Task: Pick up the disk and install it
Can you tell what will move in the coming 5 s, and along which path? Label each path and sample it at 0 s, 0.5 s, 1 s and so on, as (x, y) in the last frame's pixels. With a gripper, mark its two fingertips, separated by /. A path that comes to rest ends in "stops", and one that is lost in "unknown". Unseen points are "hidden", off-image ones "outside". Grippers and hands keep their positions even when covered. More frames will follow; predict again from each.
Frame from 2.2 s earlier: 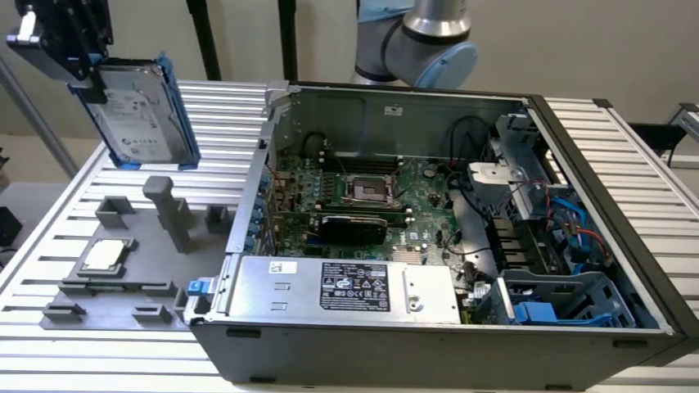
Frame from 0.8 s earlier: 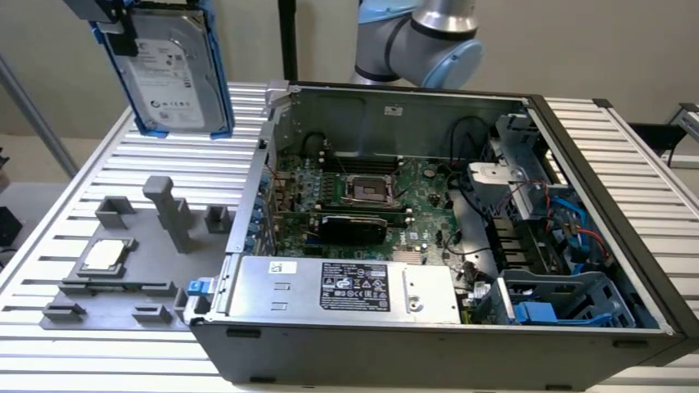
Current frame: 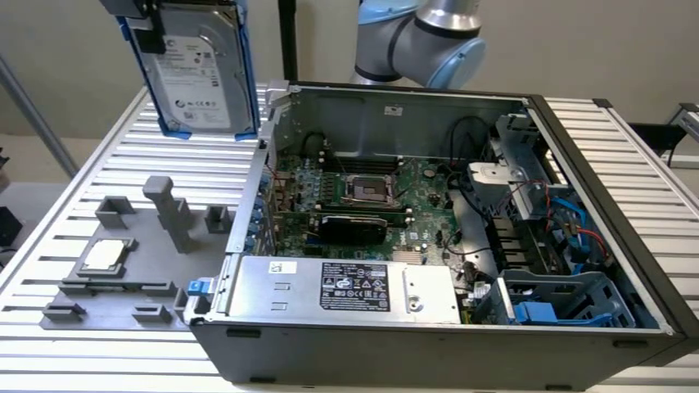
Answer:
hard disk in blue caddy: (197, 69) (213, 74) (229, 79) (246, 84) (268, 90) (291, 96) (315, 100) (340, 104) (364, 108) (391, 114) (419, 121)
gripper: (166, 36)/(159, 47) (183, 42)/(177, 54) (200, 47)/(195, 60) (218, 53)/(213, 66) (238, 60)/(234, 73) (261, 65)/(259, 78) (285, 69)/(284, 83) (310, 74)/(310, 88) (335, 78)/(336, 93) (361, 83)/(362, 98) (386, 88)/(389, 103)

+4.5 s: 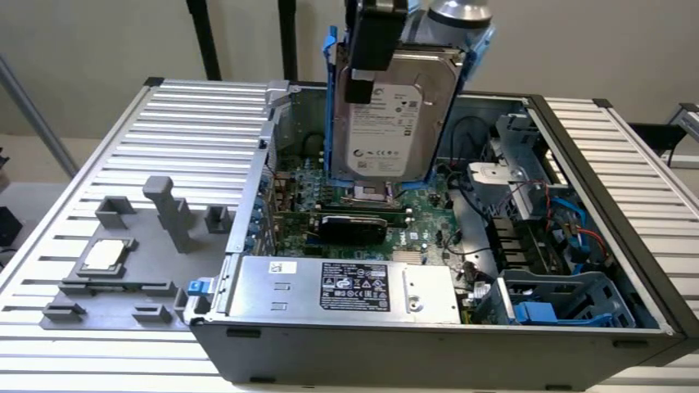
hard disk in blue caddy: (391, 114) (419, 121) (446, 129) (472, 136) (495, 146) (517, 157) (538, 171) (563, 182) (589, 193) (615, 204) (633, 209)
gripper: (361, 83)/(362, 98) (386, 88)/(389, 103) (413, 94)/(417, 110) (436, 103)/(441, 120) (455, 114)/(462, 132) (475, 126)/(484, 145) (497, 139)/(507, 160) (525, 150)/(537, 172) (558, 160)/(571, 183) (587, 168)/(602, 191) (611, 174)/(627, 197)

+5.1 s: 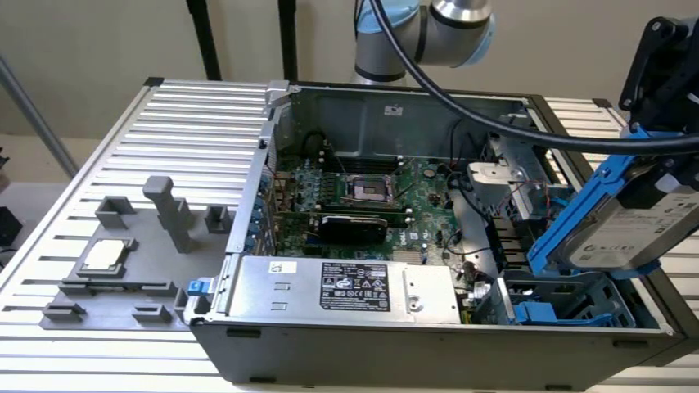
hard disk in blue caddy: (637, 210) (637, 210) (637, 210) (637, 210) (628, 219) (618, 228) (614, 234) (611, 238) (608, 239) stops
gripper: (615, 175)/(631, 198) (616, 175)/(632, 198) (616, 175)/(632, 198) (616, 176)/(632, 198) (606, 183)/(622, 205) (600, 194)/(615, 217) (596, 206)/(611, 229) (594, 206)/(609, 230) (591, 205)/(605, 228) (588, 206)/(602, 229) (585, 207)/(598, 229)

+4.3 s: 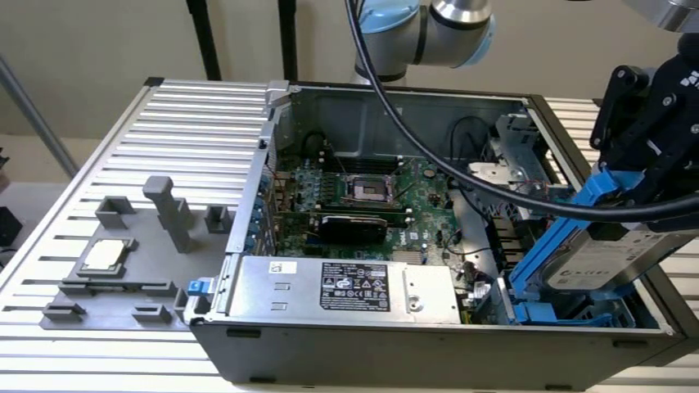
hard disk in blue caddy: (606, 239) (604, 241) (602, 242) (600, 244) (597, 246) (595, 248) (593, 252) (588, 257) (584, 262) (580, 267) (576, 271)
gripper: (589, 206)/(603, 229) (586, 206)/(599, 229) (585, 208)/(598, 230) (584, 210)/(596, 233) (581, 213)/(593, 236) (578, 216)/(590, 239) (574, 220)/(586, 242) (569, 225)/(581, 247) (565, 230)/(576, 252) (561, 235)/(571, 257) (556, 240)/(567, 262)

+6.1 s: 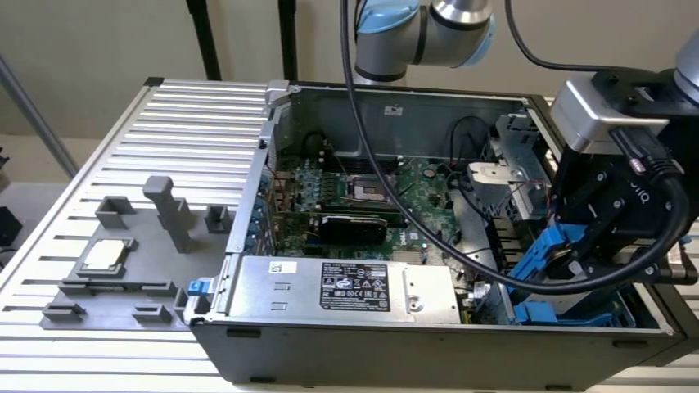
hard disk in blue caddy: (568, 281) (553, 300) (547, 308) stops
gripper: (549, 248)/(559, 269) (547, 250)/(557, 272) (546, 247)/(559, 276) (560, 248)/(574, 276) (566, 248)/(579, 276) (566, 249)/(579, 275) (570, 258)/(574, 266) (571, 260)/(573, 264) (571, 260)/(573, 264) (575, 260)/(577, 263) (598, 256)/(599, 260)

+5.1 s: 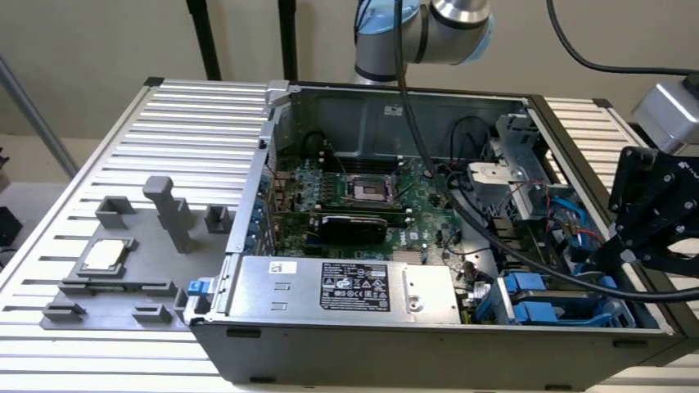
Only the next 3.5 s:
gripper: (602, 256)/(603, 259) (606, 253)/(608, 256) (594, 246)/(595, 249) (584, 246)/(586, 249) (572, 239)/(580, 254) (562, 236)/(572, 256) (564, 247)/(574, 268) (572, 259)/(583, 281)

